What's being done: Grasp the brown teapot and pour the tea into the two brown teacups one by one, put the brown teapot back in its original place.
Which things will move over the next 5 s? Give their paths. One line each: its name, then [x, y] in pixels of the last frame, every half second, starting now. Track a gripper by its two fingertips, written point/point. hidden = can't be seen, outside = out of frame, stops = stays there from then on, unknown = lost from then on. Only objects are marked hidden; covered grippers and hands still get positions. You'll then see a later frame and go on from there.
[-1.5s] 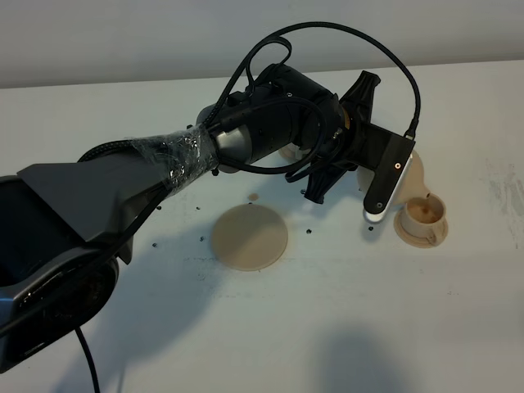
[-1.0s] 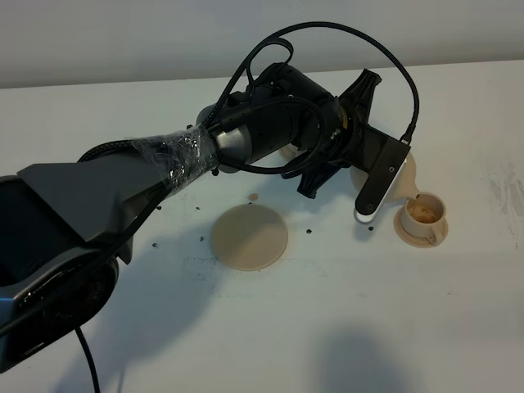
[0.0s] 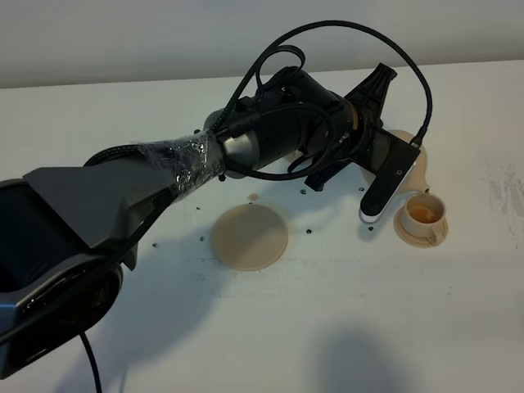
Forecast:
brown teapot: [393, 161] [396, 163] [398, 165] [400, 165] [401, 163] [403, 161] [403, 160] [403, 160] [405, 160] [407, 162] [410, 164]
black robot gripper: [361, 144]/[368, 136] [366, 144]/[374, 136] [371, 143]/[379, 136] [373, 142]/[382, 135] [374, 140]/[383, 133] [376, 138]/[385, 130] [376, 137]/[385, 130] [376, 136]/[385, 129] [379, 136]/[388, 129] [382, 138]/[391, 130] [386, 139]/[395, 132]

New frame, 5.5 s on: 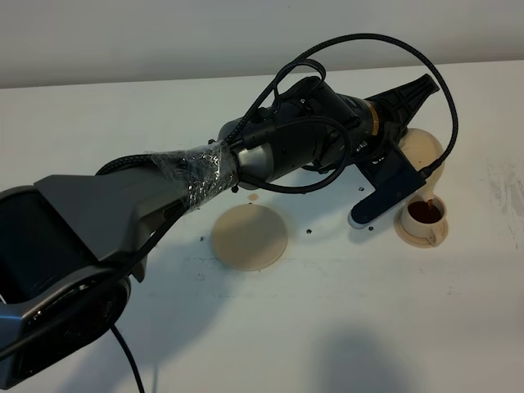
brown teapot: [412, 161] [412, 161] [411, 160] [410, 160] [410, 160] [410, 157] [406, 153] [385, 172] [380, 193] [370, 202] [344, 179]
black robot gripper: [388, 136]/[397, 129] [388, 136]/[397, 129] [388, 135]/[397, 129] [384, 137]/[393, 130] [380, 140]/[389, 132] [374, 143]/[381, 134] [363, 154]/[365, 143] [347, 188]/[343, 179] [345, 212]/[340, 203] [337, 223]/[331, 214] [314, 202]/[307, 193]

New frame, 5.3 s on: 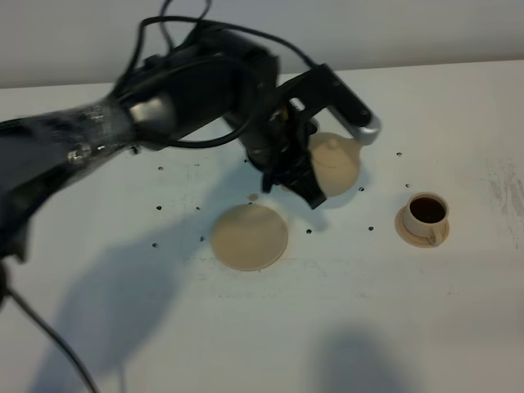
brown teapot: [328, 165] [264, 199] [250, 221] [240, 229] [241, 230] stops
black robot gripper: [299, 188]/[292, 180] [236, 226]/[227, 219] [225, 248]/[216, 241] [218, 257]/[209, 249] [219, 258]/[210, 250] [220, 259]/[210, 252] [220, 260]/[210, 253] [228, 263]/[202, 248] [146, 218]/[118, 214] [61, 170]/[32, 178] outside

